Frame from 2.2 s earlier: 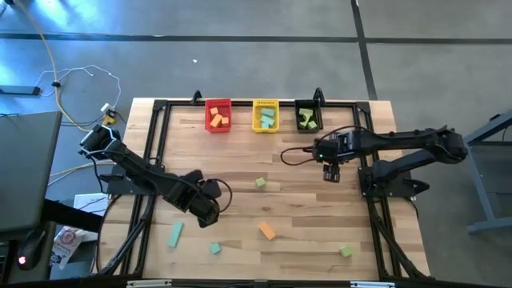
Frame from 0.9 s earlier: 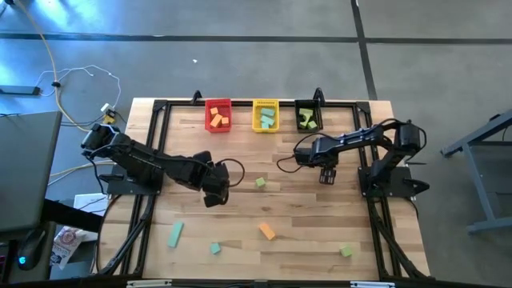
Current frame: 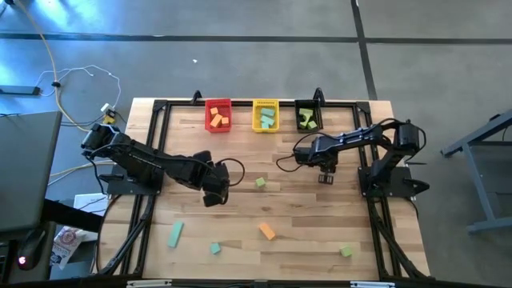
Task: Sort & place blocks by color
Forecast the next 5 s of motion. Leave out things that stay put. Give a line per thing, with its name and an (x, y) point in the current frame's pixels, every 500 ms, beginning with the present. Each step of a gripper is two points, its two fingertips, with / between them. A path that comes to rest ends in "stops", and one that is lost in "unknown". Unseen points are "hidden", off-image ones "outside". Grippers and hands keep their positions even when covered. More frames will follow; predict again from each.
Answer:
orange block: hidden hidden hidden hidden hidden (257, 133) (254, 113) (260, 101) (265, 94) stops
robot's left gripper: (215, 172)/(218, 183) (212, 167)/(214, 177) (208, 154)/(211, 164) (210, 145)/(212, 155) (215, 137)/(216, 147) (218, 125)/(221, 133) (236, 116)/(239, 125) (255, 112)/(257, 122) (261, 96)/(266, 107) (260, 91)/(268, 102) (262, 90)/(269, 101)
robot's right gripper: (332, 166)/(332, 163) (327, 168)/(328, 165) (306, 167)/(306, 165) (284, 162)/(285, 160) (267, 156)/(268, 153) (253, 135)/(254, 132) (251, 112)/(252, 110) (256, 104)/(257, 101) (267, 90)/(268, 88) (265, 88)/(266, 86) (263, 92)/(265, 90)

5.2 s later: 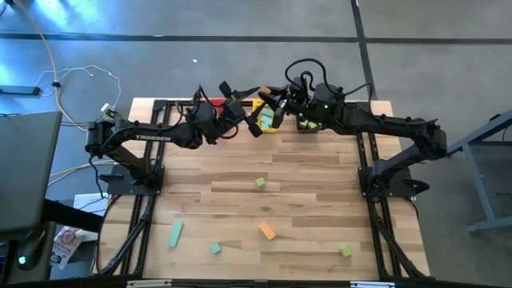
orange block: (265, 91) (263, 92) (262, 92) (261, 92) (261, 93) (257, 92) (249, 91) (238, 92) hidden hidden hidden
robot's left gripper: (261, 88)/(269, 98) (258, 85)/(267, 95) (260, 86)/(267, 95) (261, 88)/(266, 94) (260, 88)/(264, 94) (258, 90)/(262, 96) (246, 88)/(250, 93) (227, 96)/(231, 101) (220, 103)/(223, 108) (219, 110)/(222, 114) (218, 110)/(222, 116)
robot's right gripper: (260, 92)/(262, 90) (257, 92)/(258, 90) (257, 93)/(258, 91) (256, 95)/(259, 91) (255, 97)/(260, 90) (260, 86)/(265, 79) (263, 99)/(268, 91) (269, 130)/(274, 121) (264, 155)/(269, 146) (262, 169)/(265, 160) (260, 177)/(262, 168)

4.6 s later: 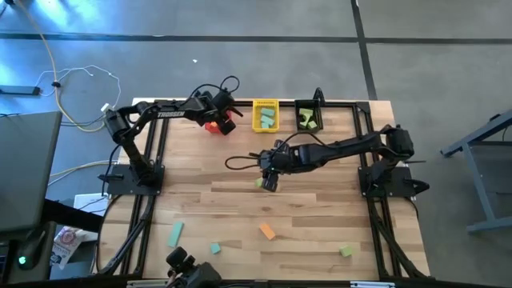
green cube: (260, 182) (260, 182) hidden hidden hidden hidden hidden hidden hidden hidden (308, 114)
robot's left gripper: (219, 110)/(222, 115) (218, 110)/(222, 116) (217, 112)/(223, 119) (218, 114)/(224, 121) (215, 136)/(220, 145) (208, 154)/(212, 164) (203, 171)/(207, 182) (197, 188)/(202, 198) (188, 203)/(195, 211) (180, 216)/(189, 223) (176, 230)/(186, 236)
robot's right gripper: (261, 170)/(264, 161) (261, 178)/(262, 168) (259, 187)/(257, 177) (258, 186)/(256, 176) (259, 188)/(257, 179) (260, 188)/(258, 179) (260, 185)/(260, 180) (268, 162)/(268, 158) (282, 125)/(284, 121) (309, 105)/(312, 102) (310, 109)/(313, 106)

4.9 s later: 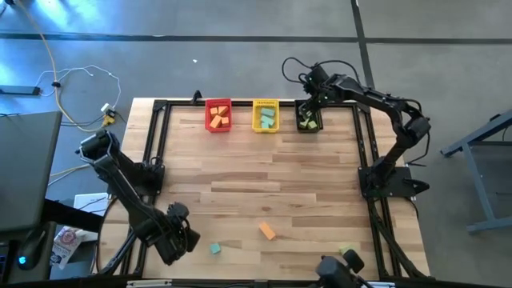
long teal block: hidden hidden hidden hidden hidden hidden (199, 207) (212, 182) (235, 159) (252, 137) (261, 114)
robot's left gripper: (178, 228)/(187, 234) (172, 233)/(183, 238) (170, 234)/(180, 238) (169, 234)/(180, 238) (170, 235)/(180, 239) (174, 235)/(178, 237) (190, 214)/(194, 217) (209, 181)/(212, 184) (229, 159)/(231, 163) (250, 140)/(252, 144) (256, 111)/(259, 114)
robot's right gripper: (310, 106)/(314, 104) (307, 117)/(311, 114) (306, 117)/(312, 111) (305, 112)/(311, 107) (301, 111)/(307, 104) (296, 121)/(301, 113) (291, 133)/(295, 124) (289, 152)/(292, 143) (298, 164)/(303, 155) (305, 174)/(311, 166) (312, 190)/(318, 182)

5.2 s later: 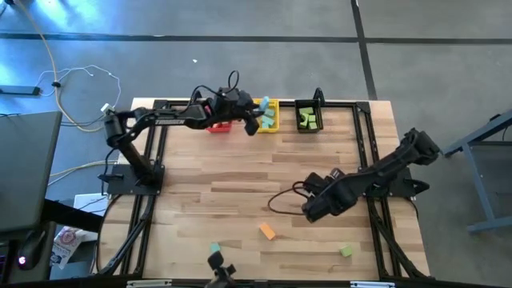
green cube: (346, 250) (346, 250) (346, 250) hidden hidden hidden hidden hidden hidden hidden (317, 149)
robot's left gripper: (260, 107)/(262, 110) (263, 106)/(265, 110) (262, 108)/(266, 113) (262, 107)/(267, 114) (270, 111)/(274, 120) (276, 118)/(278, 128) (278, 125)/(280, 136) (275, 133)/(275, 145) (280, 147)/(277, 159) (288, 143)/(287, 156) (293, 143)/(293, 156)
robot's right gripper: (314, 196)/(320, 188) (319, 203)/(327, 196) (329, 217)/(338, 211) (346, 231)/(356, 228) (345, 249)/(355, 245) (343, 251)/(353, 247) (344, 253)/(350, 251) (331, 239)/(335, 237) (323, 206)/(327, 204) (323, 175)/(326, 172) (319, 152)/(322, 149)

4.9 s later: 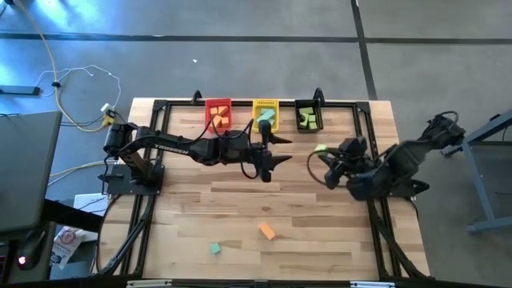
green cube: (321, 150) (302, 147) (288, 144) (283, 139) (277, 134) (268, 126) hidden hidden hidden hidden hidden
robot's left gripper: (292, 143)/(292, 156) (294, 141)/(295, 155) (293, 136)/(295, 149) (293, 135)/(294, 146) (291, 137)/(292, 144) (271, 116)/(271, 122) (251, 104)/(252, 110) (250, 102)/(251, 108) (268, 125)/(268, 132) (279, 139)/(278, 145) (279, 139)/(279, 145)
robot's right gripper: (321, 155)/(324, 152) (302, 152)/(304, 148) (288, 148)/(291, 144) (287, 145)/(289, 141) (285, 148)/(289, 141) (291, 150)/(297, 141) (291, 154)/(297, 145) (289, 145)/(295, 136) (276, 147)/(279, 136) stops

